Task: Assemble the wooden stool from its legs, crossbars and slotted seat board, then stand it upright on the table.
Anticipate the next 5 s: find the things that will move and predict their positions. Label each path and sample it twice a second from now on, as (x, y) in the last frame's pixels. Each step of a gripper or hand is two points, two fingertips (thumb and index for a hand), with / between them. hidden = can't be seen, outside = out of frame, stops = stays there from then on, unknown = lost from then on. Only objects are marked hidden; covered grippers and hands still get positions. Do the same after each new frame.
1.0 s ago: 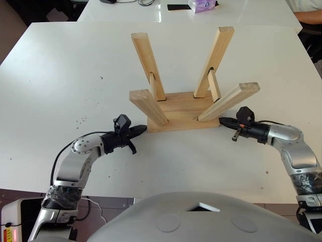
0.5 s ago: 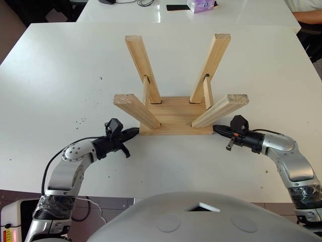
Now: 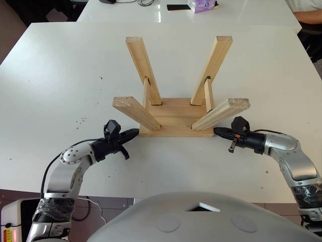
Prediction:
wooden stool: (179, 100) (188, 100) (182, 98) (180, 92) (180, 92) (180, 92) (180, 92) (181, 90) (182, 91) (184, 113) (183, 82)
left gripper: (139, 130)/(139, 132) (138, 130)/(137, 133) (132, 117)/(132, 120) (132, 111)/(134, 114) (109, 109)/(115, 116) (131, 119)/(138, 133) (139, 112)/(145, 128) (143, 112)/(149, 125) (143, 114)/(148, 125) (137, 140)/(142, 151) (114, 94)/(120, 96)
right gripper: (213, 129)/(214, 131) (225, 138)/(225, 142) (231, 122)/(230, 126) (230, 111)/(227, 115) (235, 116)/(235, 117) (222, 119)/(218, 129) (216, 113)/(210, 128) (212, 114)/(206, 127) (217, 117)/(211, 128) (231, 141)/(224, 153) (235, 125)/(229, 133)
human hand: outside outside outside outside outside outside (304, 34)/(304, 38) (300, 6)/(300, 11) (306, 7)/(306, 12) (311, 10)/(311, 15) (312, 9)/(312, 14)

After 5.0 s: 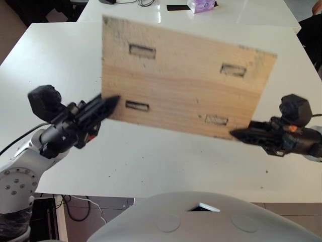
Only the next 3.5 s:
wooden stool: (183, 82) (170, 31) (176, 43) (182, 54) stops
left gripper: (114, 94)/(120, 96) (108, 44)/(102, 30) (101, 59)/(97, 52) (94, 74)/(93, 73) (91, 70)/(87, 66) (57, 37)/(55, 30) (63, 19)/(60, 13) (67, 4)/(64, 0)
right gripper: (235, 125)/(229, 133) (233, 40)/(240, 20) (230, 48)/(238, 31) (228, 56)/(236, 42) (243, 39)/(255, 15) (270, 24)/(275, 5) (257, 11)/(270, 2) (248, 0)/(267, 0)
human hand: (312, 9)/(312, 14) (315, 9)/(315, 14) outside outside outside outside outside (300, 31)/(298, 36)

